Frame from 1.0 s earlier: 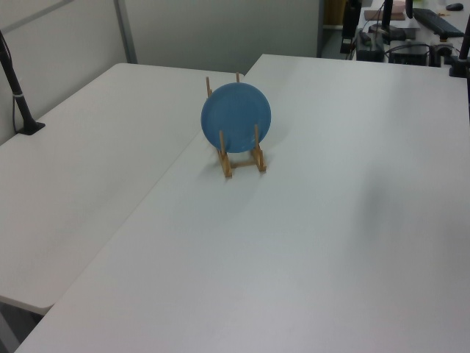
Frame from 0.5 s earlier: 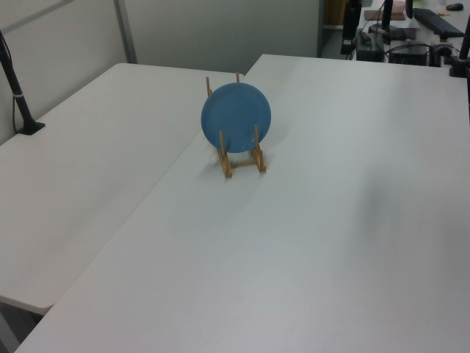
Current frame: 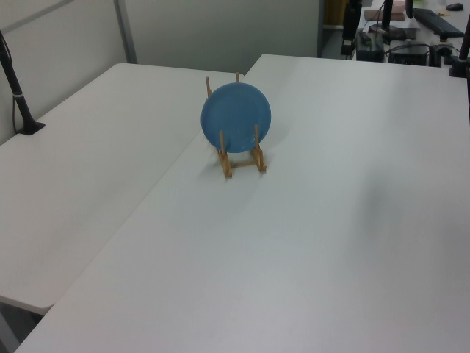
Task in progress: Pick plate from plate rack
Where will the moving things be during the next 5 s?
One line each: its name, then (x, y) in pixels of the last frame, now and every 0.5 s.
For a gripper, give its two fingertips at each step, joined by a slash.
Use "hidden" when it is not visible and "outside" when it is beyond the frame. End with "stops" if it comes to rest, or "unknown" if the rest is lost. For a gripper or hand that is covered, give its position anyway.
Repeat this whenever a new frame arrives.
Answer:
blue plate: (236, 118) (236, 118) (236, 118) (236, 118) (236, 118) (229, 114) (226, 112) (224, 107) (225, 98) (249, 91) (284, 85)
gripper: (347, 40)/(345, 54) (347, 42)/(347, 56) (309, 41)/(308, 57) (277, 57)/(267, 69) (261, 81)/(251, 91) (255, 88)/(253, 90) (253, 90)/(253, 91) (252, 85)/(251, 86) (252, 74)/(251, 75) (270, 62)/(269, 62) (296, 58)/(296, 59)

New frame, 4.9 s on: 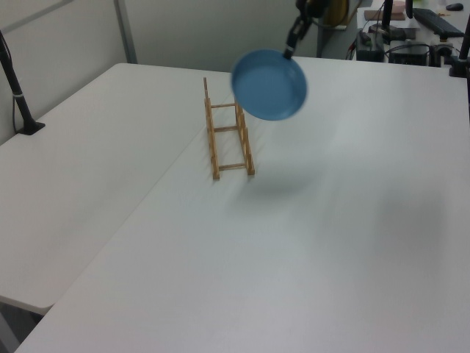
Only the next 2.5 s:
blue plate: (269, 85) (337, 86) (377, 109) (378, 134) (374, 138) (374, 138)
gripper: (286, 56)/(285, 57) (342, 56)/(342, 57) (374, 81)/(375, 81) (374, 113)/(374, 114) (367, 121)/(368, 122) (360, 69)/(357, 73)

